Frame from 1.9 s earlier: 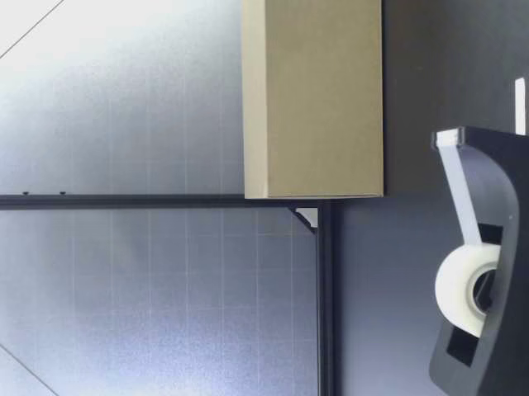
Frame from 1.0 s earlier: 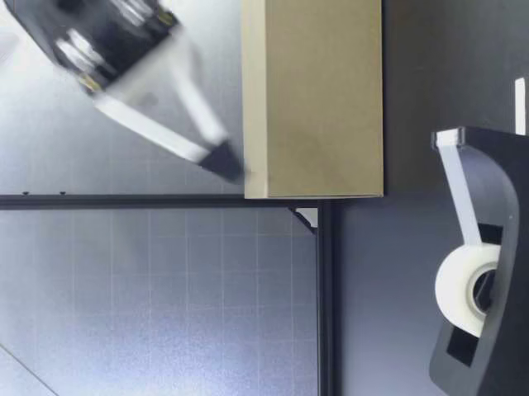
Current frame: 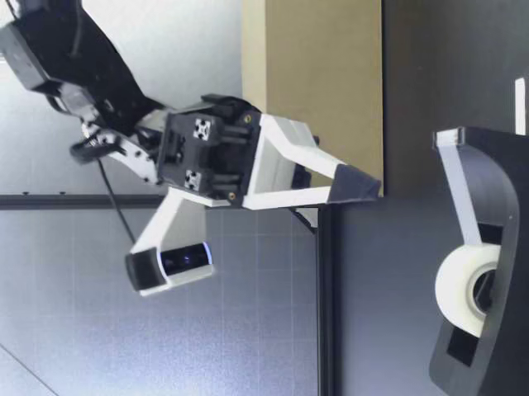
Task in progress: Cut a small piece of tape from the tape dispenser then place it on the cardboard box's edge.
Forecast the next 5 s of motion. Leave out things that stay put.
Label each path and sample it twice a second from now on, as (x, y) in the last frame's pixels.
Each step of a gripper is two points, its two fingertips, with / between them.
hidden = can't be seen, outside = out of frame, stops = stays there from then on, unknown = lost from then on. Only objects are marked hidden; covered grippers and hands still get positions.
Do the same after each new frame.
piece of translucent tape: (455, 177) (455, 177) (455, 177) (455, 177) (455, 177) (451, 171) (427, 137) (431, 113) (436, 96) (437, 83) (423, 82)
robot's right gripper: (345, 195)/(345, 195) (351, 202)/(377, 195) (389, 200)/(413, 194) (403, 199)/(425, 191) (415, 194)/(432, 189) (414, 200)/(416, 199) (395, 165)/(397, 164) (399, 114)/(402, 113) (375, 121)/(378, 120) (396, 107)/(399, 106) (443, 97)/(444, 96)

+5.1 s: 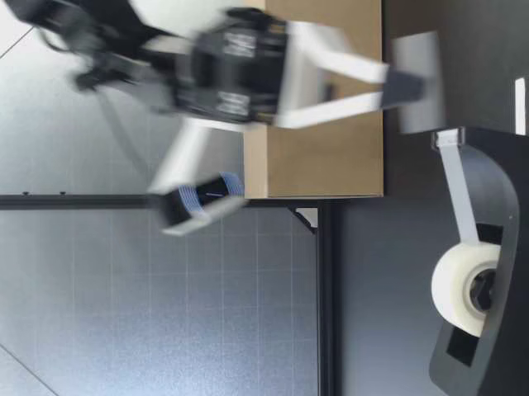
piece of translucent tape: (419, 82) (256, 119) (172, 188) (168, 227) (159, 232) (160, 229) (187, 217) (214, 205) (246, 189) (258, 184) (263, 185)
robot's left gripper: outside (141, 385)/(139, 388) (150, 303)/(134, 311) (148, 277)/(133, 281) (149, 276)/(145, 277) (147, 277)/(147, 277) (151, 273)/(150, 273) (193, 241)/(192, 241) (240, 217)/(239, 216) (247, 215)/(247, 214) (254, 216)/(253, 215)
robot's right gripper: (396, 105)/(398, 104) (227, 136)/(228, 136) (132, 202)/(133, 202) (140, 234)/(141, 234) (135, 239)/(136, 239) (136, 237)/(137, 236) (161, 225)/(166, 222) (114, 153)/(118, 145) (157, 155)/(157, 153) (205, 177)/(205, 177) (238, 179)/(238, 179)

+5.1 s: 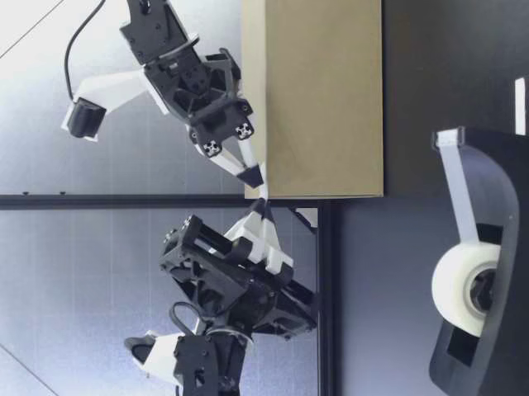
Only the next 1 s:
robot's left gripper: (255, 216)/(254, 216) (260, 219)/(259, 219) (282, 235)/(245, 208)
robot's right gripper: (240, 178)/(240, 178) (247, 193)/(247, 193) (246, 194)/(246, 194)

